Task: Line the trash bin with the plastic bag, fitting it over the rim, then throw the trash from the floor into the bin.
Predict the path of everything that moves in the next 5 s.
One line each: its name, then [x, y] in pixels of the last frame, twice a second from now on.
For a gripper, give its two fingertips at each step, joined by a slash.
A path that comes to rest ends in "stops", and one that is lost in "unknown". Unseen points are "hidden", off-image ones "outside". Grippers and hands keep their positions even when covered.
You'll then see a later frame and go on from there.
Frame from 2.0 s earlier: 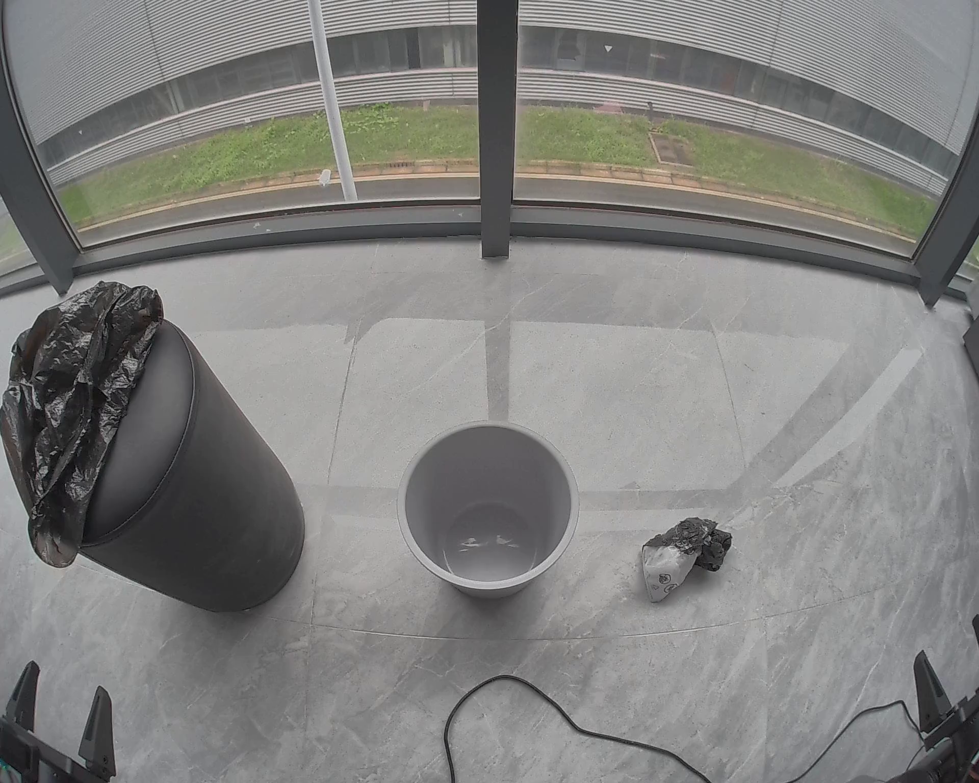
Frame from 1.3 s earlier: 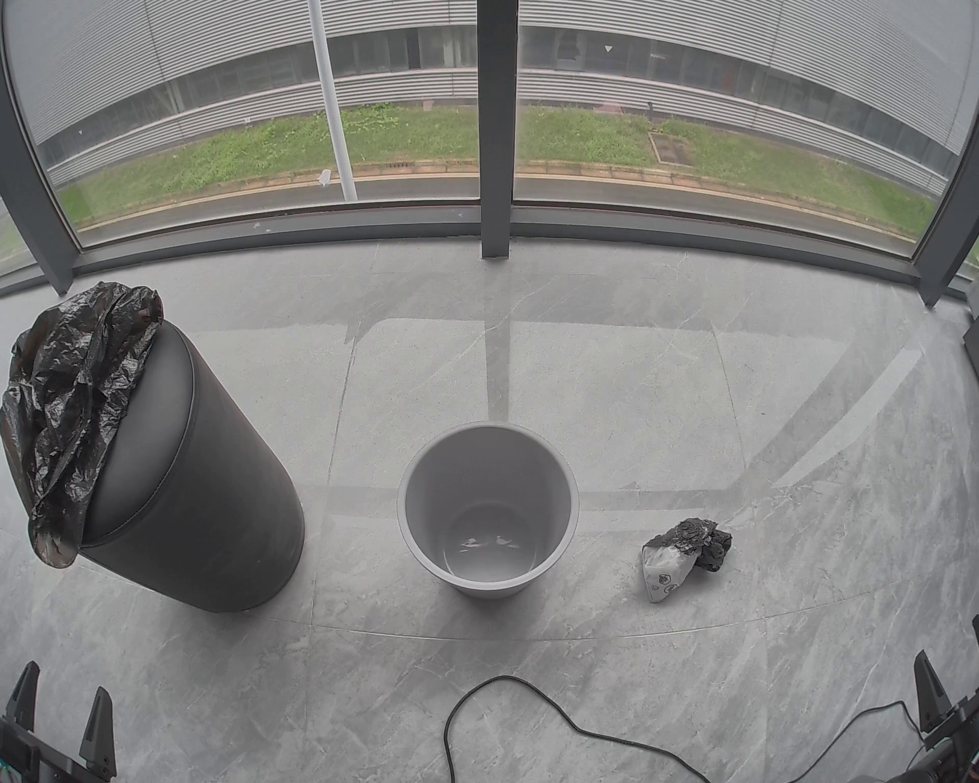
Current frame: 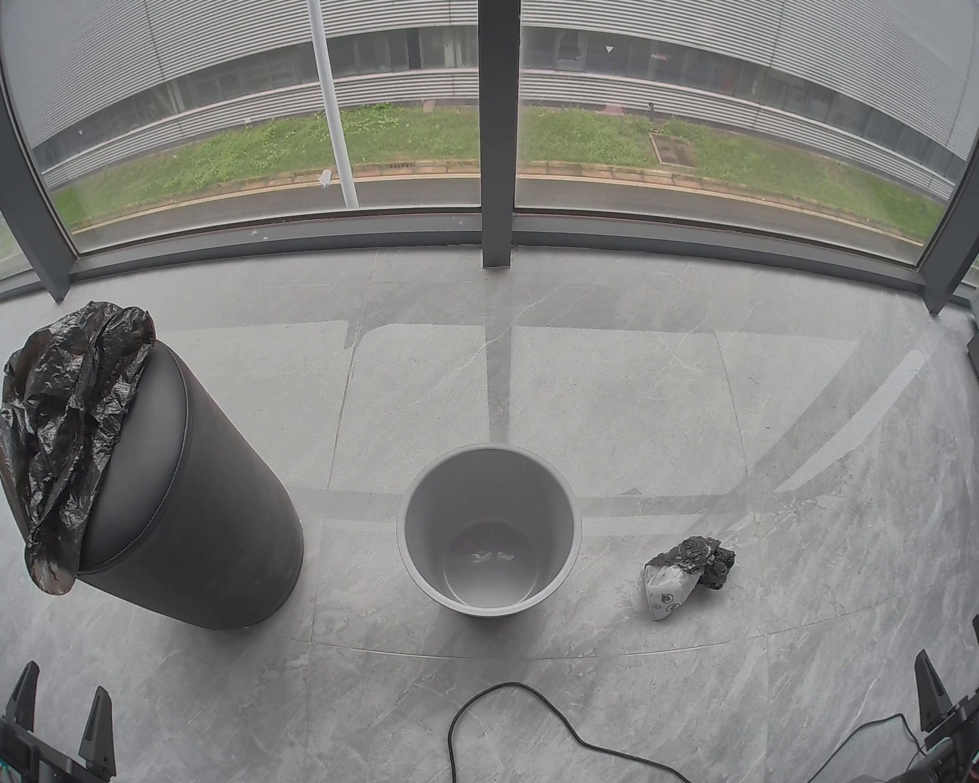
black plastic bag: [70, 424] [70, 424] [80, 427] [103, 437] [127, 447] [156, 510] [167, 529] [172, 527] [177, 526] stops
crumpled black and white trash: [685, 573] [685, 573] [696, 574] [723, 576] [750, 578] [780, 607] [791, 613] stops
robot's left gripper: [38, 665]/[103, 691] [38, 665]/[103, 691] [38, 665]/[103, 691] [38, 665]/[103, 691] [38, 665]/[103, 691] [37, 665]/[104, 692] [39, 665]/[107, 694] [39, 665]/[106, 693] [19, 647]/[75, 668] [107, 711]/[162, 721] [143, 703]/[199, 708]

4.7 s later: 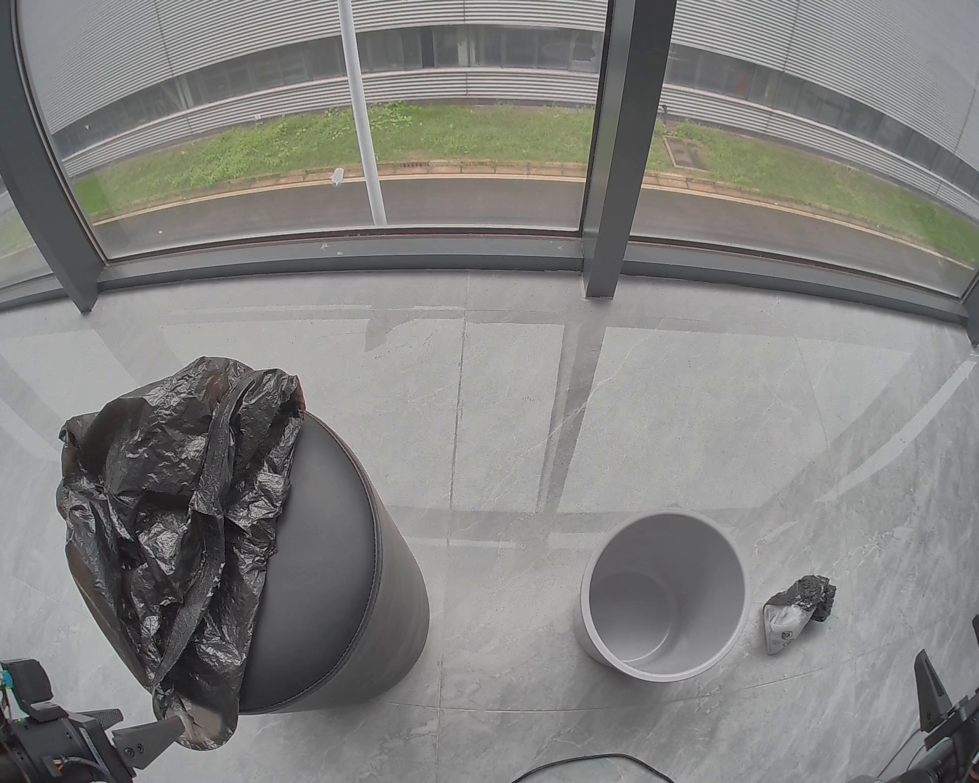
black plastic bag: [179, 526] [181, 528] [184, 529] [182, 518] [187, 437] [179, 411] [177, 385] [184, 346] [196, 324] [211, 321] [224, 315]
robot's left gripper: [122, 713]/[179, 722] [156, 692]/[210, 685] [190, 700]/[194, 700] [172, 677]/[175, 677] [70, 445]/[73, 447] [52, 389]/[55, 391] [52, 314]/[55, 316] [73, 234]/[76, 235] [90, 212]/[93, 213] [114, 220]/[116, 222] [132, 225]/[134, 227]
robot's right gripper: [930, 650]/outside [929, 650]/outside [929, 650]/outside [929, 650]/outside [922, 654]/[974, 620] [934, 587]/outside [818, 416]/[867, 348] [456, 370]/[527, 279] [346, 422]/[412, 326] [335, 445]/[393, 358] [355, 405]/[416, 326]

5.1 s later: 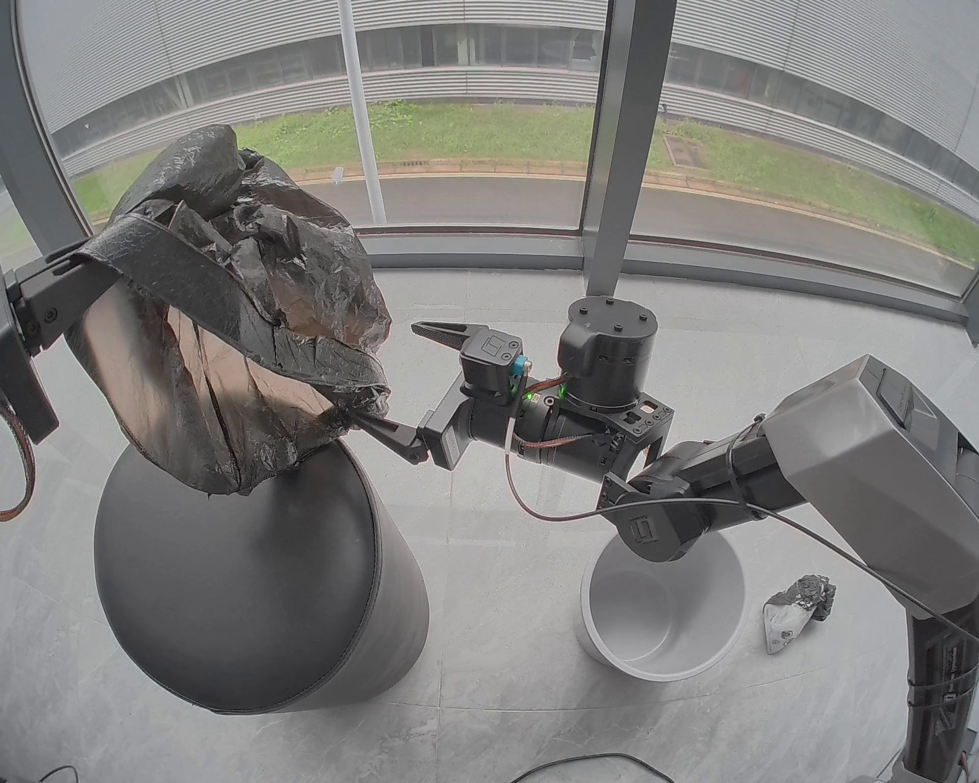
black plastic bag: [226, 314] [233, 309] [244, 315] [357, 366] [496, 468] [572, 559] [579, 595] [571, 603] [563, 608] [555, 613] [557, 595]
crumpled black and white trash: [797, 612] [797, 612] [797, 612] [797, 612] [797, 612] [788, 608] [757, 606] [731, 609] stops
robot's left gripper: [139, 227]/[141, 229] [148, 178]/[151, 180] [135, 148]/[138, 150] [197, 193]/[199, 194] [395, 368]/[397, 369] [465, 442]/[468, 443] [482, 480]/[485, 481] [469, 542]/[471, 543] [470, 587]/[472, 588] [478, 595]/[480, 596] [476, 565]/[478, 566]
robot's right gripper: [354, 402]/[416, 323] [333, 394]/[395, 319] [367, 352]/[370, 348] [469, 403]/[472, 399] [644, 534]/[646, 530] [661, 627]/[663, 623] [671, 657]/[673, 653] [660, 632]/[662, 629] [604, 627]/[606, 625] [640, 609]/[642, 607] [642, 576]/[644, 574]

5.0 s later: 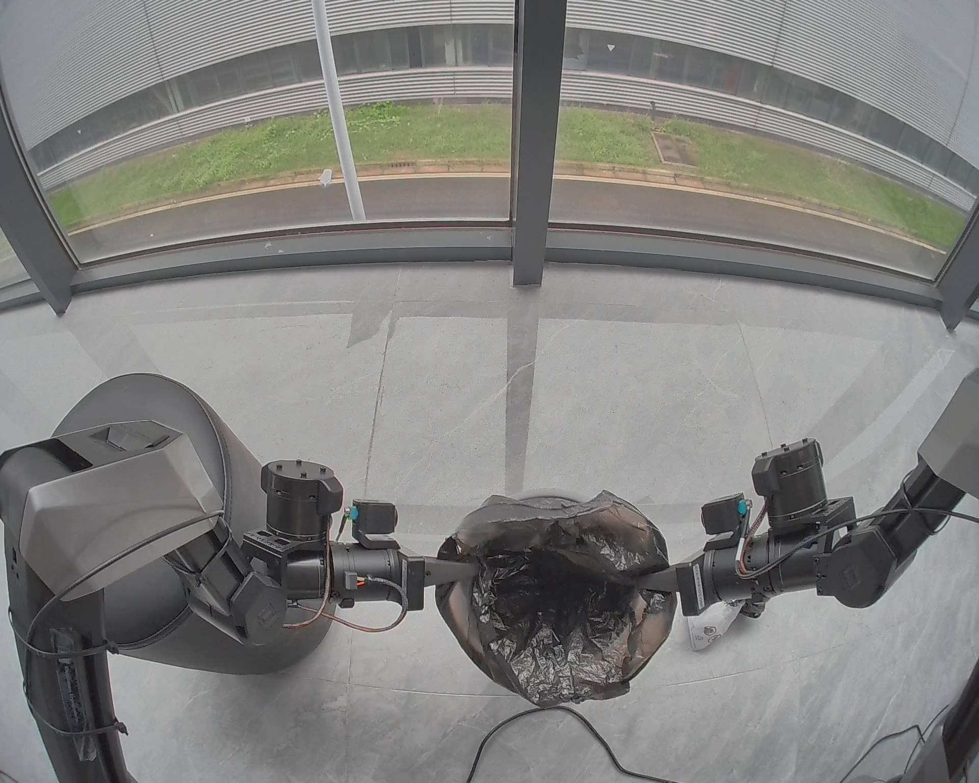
black plastic bag: [557, 595] [534, 577] [553, 569] [568, 563] [562, 564] [555, 563] stops
robot's left gripper: [476, 565]/[478, 566] [454, 542]/[456, 542] [478, 537]/[480, 538] [486, 545]/[487, 546] [470, 544]/[471, 545] [477, 541]/[478, 542] [460, 525]/[462, 526] [459, 497]/[461, 497] [445, 497]/[476, 503] [442, 494]/[485, 503] [445, 498]/[489, 507]
robot's right gripper: [642, 576]/[644, 574] [612, 542]/[614, 540] [662, 508]/[665, 507] [639, 507]/[641, 506] [625, 500]/[627, 498] [621, 502]/[653, 483] [636, 494]/[682, 470] [637, 495]/[681, 471] [627, 513]/[672, 485] [643, 521]/[686, 490] [666, 482]/[709, 457]

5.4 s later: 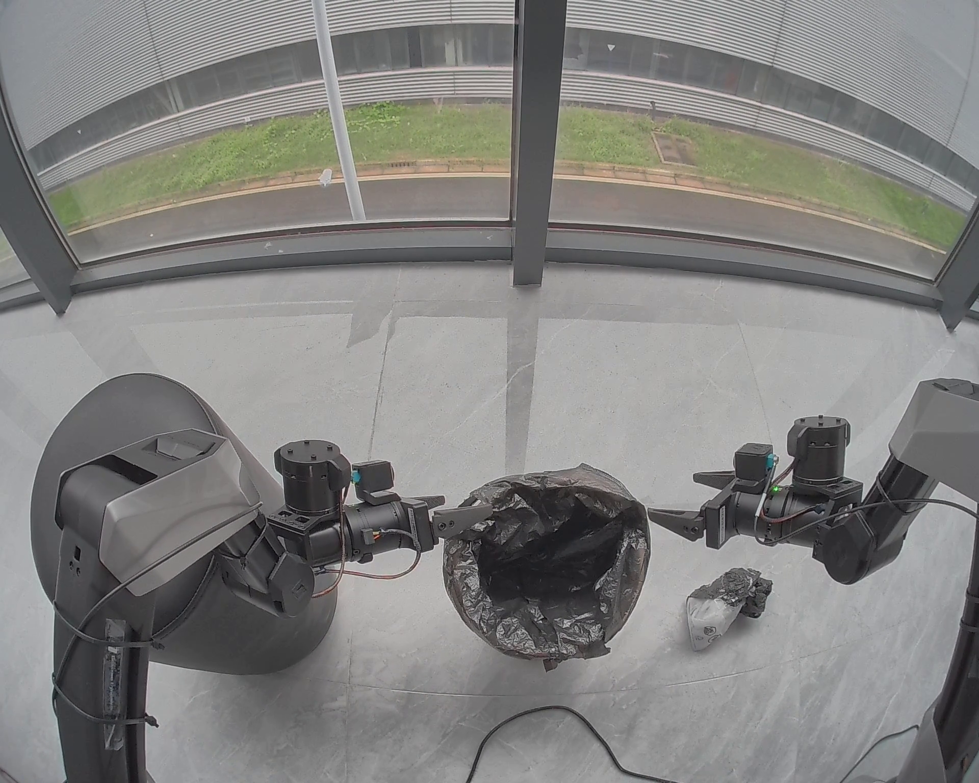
robot's left gripper: [445, 497]/[489, 506] [448, 498]/[493, 508] [443, 499]/[487, 508] [439, 511]/[484, 521] [437, 516]/[482, 526] [434, 521]/[479, 531] [428, 529]/[472, 542] [428, 536]/[473, 549] [428, 538]/[473, 551] [428, 541]/[473, 554] [422, 526]/[469, 539]
robot's right gripper: [653, 507]/[696, 475] [619, 503]/[662, 468] [625, 486]/[639, 474] [652, 464]/[654, 463] [658, 484]/[660, 482] [650, 502]/[652, 501] [658, 511]/[660, 509] [613, 535]/[614, 533] [648, 548]/[650, 547] [652, 570]/[654, 568] [650, 590]/[663, 578]

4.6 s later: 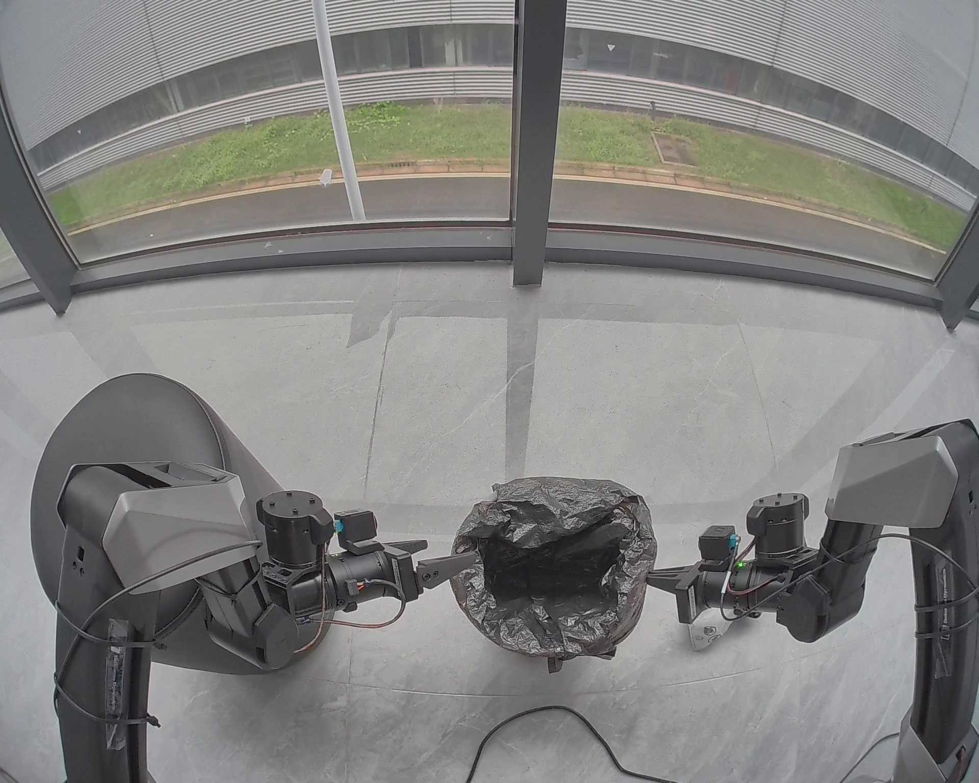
black plastic bag: [554, 567] [554, 567] [550, 540] [547, 516] [546, 512] [548, 529] stops
crumpled black and white trash: [725, 606] [725, 606] [721, 584] [718, 566] [717, 563] [720, 577] [717, 599] [712, 614] [735, 532] [727, 432] [586, 439]
robot's left gripper: [428, 542]/[473, 554] [420, 520]/[467, 532] [415, 516]/[464, 527] [425, 510]/[476, 523] [432, 511]/[483, 526] [453, 511]/[504, 528] [457, 521]/[508, 536] [455, 523]/[508, 537] [455, 508]/[510, 522] [453, 488]/[510, 502] [442, 468]/[499, 480]
robot's right gripper: [648, 573]/[650, 572] [654, 587]/[682, 560] [700, 579]/[743, 535] [725, 521]/[767, 492] [726, 474]/[763, 443] [734, 531]/[759, 494] [722, 602]/[742, 564] [715, 604]/[721, 591] [756, 559]/[758, 557] [750, 400]/[753, 397] [595, 413]/[598, 408]

